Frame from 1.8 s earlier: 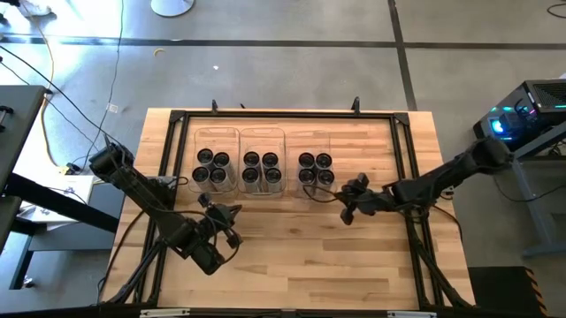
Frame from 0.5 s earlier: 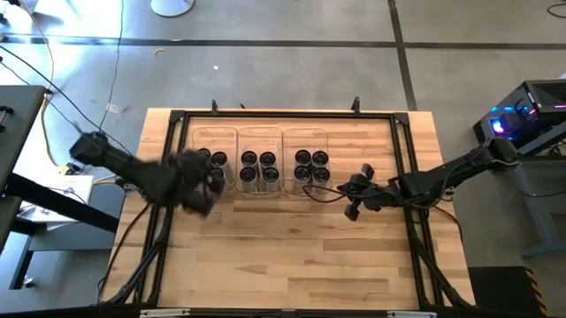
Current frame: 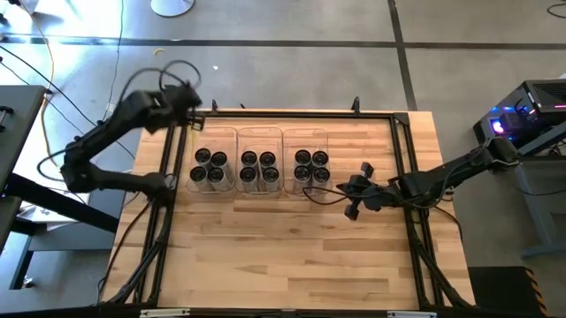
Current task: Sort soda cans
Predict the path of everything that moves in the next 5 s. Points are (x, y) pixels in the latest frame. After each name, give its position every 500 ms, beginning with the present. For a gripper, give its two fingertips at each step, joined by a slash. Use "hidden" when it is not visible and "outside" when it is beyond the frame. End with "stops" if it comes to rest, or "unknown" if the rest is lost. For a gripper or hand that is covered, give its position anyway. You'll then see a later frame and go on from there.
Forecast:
clear plastic bin holding cans: (213, 162) (213, 162) (214, 161) (221, 161) (226, 163) stops
clear plastic bin holding cans: (260, 163) (260, 163) (261, 163) (269, 162) (275, 162) stops
clear plastic bin holding cans: (306, 163) (306, 163) (307, 163) (315, 163) (323, 162) stops
robot's left gripper: (180, 113)/(180, 113) (176, 126)/(176, 126) (192, 143)/(192, 143) (200, 157)/(200, 157) (206, 152)/(206, 152) (188, 154)/(188, 154) (191, 169)/(191, 169) (196, 171)/(196, 171) (189, 171)/(189, 171) (187, 177)/(187, 177) (195, 183)/(195, 183)

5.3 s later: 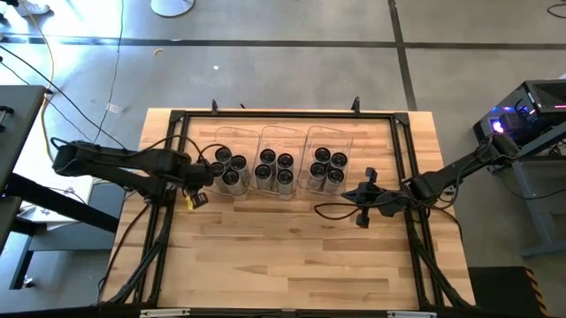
clear plastic bin holding cans: (230, 163) (240, 160) (242, 158) (242, 157) (242, 156) (242, 156) (242, 156) (242, 154) (241, 150) stops
clear plastic bin holding cans: (278, 163) (285, 161) (287, 161) (287, 161) (287, 161) (287, 161) (287, 161) (287, 157) (287, 152) (287, 148) (287, 147)
clear plastic bin holding cans: (325, 162) (331, 161) (333, 160) (333, 158) (334, 156) (334, 155) (334, 155) (336, 153) (339, 150) (342, 146) (342, 146)
robot's left gripper: (199, 184)/(199, 184) (211, 182)/(211, 182) (213, 181)/(213, 181) (216, 181)/(216, 181) (216, 181)/(216, 181) (220, 187)/(220, 187) (238, 210)/(238, 210) (245, 202)/(245, 202) (246, 186)/(246, 186) (247, 178)/(247, 178) (249, 194)/(249, 194)
robot's right gripper: (341, 195)/(341, 195) (342, 196)/(342, 196) (361, 196)/(361, 196) (358, 188)/(358, 188) (355, 184)/(355, 184) (328, 219)/(328, 219) (294, 219)/(294, 219) (291, 205)/(291, 205) (291, 192)/(291, 192) (291, 181)/(291, 181) (307, 205)/(307, 205)

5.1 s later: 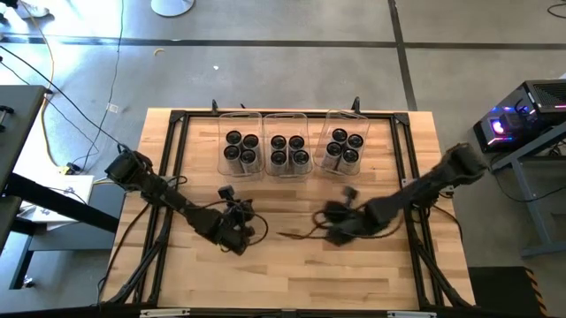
clear plastic bin holding cans: (342, 146) (342, 146) (342, 146) (342, 146) (339, 147) (333, 149) stops
robot's left gripper: (251, 198)/(251, 198) (255, 202)/(255, 202) (256, 202)/(256, 202) (257, 200)/(257, 200) (266, 207)/(266, 207) (266, 207)/(266, 207) (249, 207)/(249, 207) (238, 206)/(238, 206) stops
robot's right gripper: (323, 209)/(323, 209) (375, 170)/(375, 170) (372, 140)/(372, 140) (371, 112)/(371, 112) (360, 122)/(360, 122) (345, 121)/(345, 121) (374, 125)/(374, 125) (364, 170)/(364, 170) (354, 172)/(354, 172) (354, 166)/(354, 166) (356, 178)/(356, 178)

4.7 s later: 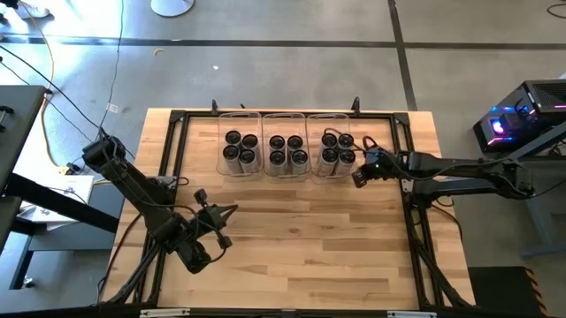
robot's left gripper: (238, 206)/(238, 206) (238, 206)/(238, 206) (238, 204)/(238, 204) (239, 203)/(239, 203) (239, 205)/(239, 205) (253, 193)/(253, 193) (249, 176)/(249, 176) (219, 169)/(219, 169) (221, 174)/(221, 174) stops
robot's right gripper: (358, 168)/(358, 168) (354, 184)/(354, 184) (333, 187)/(333, 187) (317, 183)/(317, 183) (328, 193)/(328, 193) (366, 177)/(366, 177) (357, 169)/(357, 169) (362, 171)/(362, 171) (362, 178)/(362, 178) (359, 172)/(359, 172) (354, 180)/(354, 180)

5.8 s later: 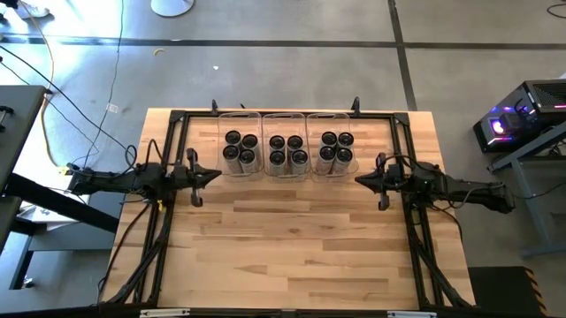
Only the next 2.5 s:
robot's left gripper: (222, 173)/(222, 173) (222, 173)/(222, 173) (222, 174)/(222, 174) (225, 194)/(225, 194) stops

